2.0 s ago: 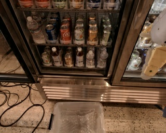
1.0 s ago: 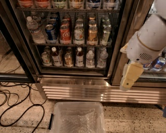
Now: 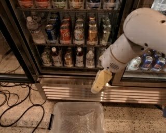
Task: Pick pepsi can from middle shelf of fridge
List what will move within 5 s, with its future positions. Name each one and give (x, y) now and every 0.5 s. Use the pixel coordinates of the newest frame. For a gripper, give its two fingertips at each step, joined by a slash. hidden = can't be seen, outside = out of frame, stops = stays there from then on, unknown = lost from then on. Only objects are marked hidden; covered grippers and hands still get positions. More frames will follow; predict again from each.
robot gripper: (93, 92)/(100, 59) (86, 92)/(94, 62) (82, 92)/(92, 62) (75, 89)/(87, 61) (68, 85)/(81, 60) (62, 83)/(77, 60) (57, 83)/(74, 61) (54, 77)/(71, 58) (52, 74)/(70, 55) (50, 71)/(68, 53) (46, 65)/(66, 48)

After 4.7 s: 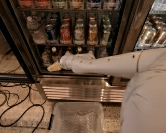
robot gripper: (48, 69)/(67, 51) (45, 62)/(66, 46) (42, 55)/(62, 41) (37, 51)/(57, 38) (36, 48)/(53, 36) (37, 47)/(53, 36) (41, 48)/(56, 37) (43, 48)/(57, 38) (45, 46)/(59, 35) (45, 42)/(59, 32) (43, 41)/(58, 30)

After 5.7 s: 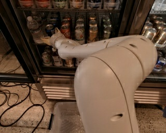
blue Pepsi can: (52, 33) (51, 33) (51, 33) (50, 33) (50, 33) (50, 32) (51, 30) (51, 31) (52, 31) (52, 33) (52, 38)
second blue Pepsi can: (54, 27) (52, 27) (51, 27) (51, 27) (51, 26) (53, 27) (53, 27) (53, 27) (53, 27) (53, 28) (52, 31)
robot gripper: (41, 38)/(57, 28) (40, 35)/(56, 26) (42, 33)/(55, 25) (43, 32)/(54, 25) (43, 32)/(54, 25) (43, 32)/(54, 25) (43, 30)/(56, 24) (43, 30)/(56, 25) (43, 30)/(57, 25) (43, 32)/(57, 27) (43, 37)/(58, 31)

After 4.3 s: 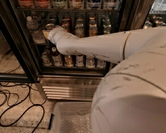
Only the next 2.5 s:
blue Pepsi can: (52, 32) (52, 36) (52, 41) (52, 41) (55, 45) (58, 50)
second blue Pepsi can: (53, 27) (52, 30) (51, 33) stops
robot gripper: (43, 30)/(57, 26) (43, 35)/(58, 30) (43, 40)/(59, 34) (43, 40)/(58, 34) (46, 45)/(62, 39) (48, 49)/(64, 44)

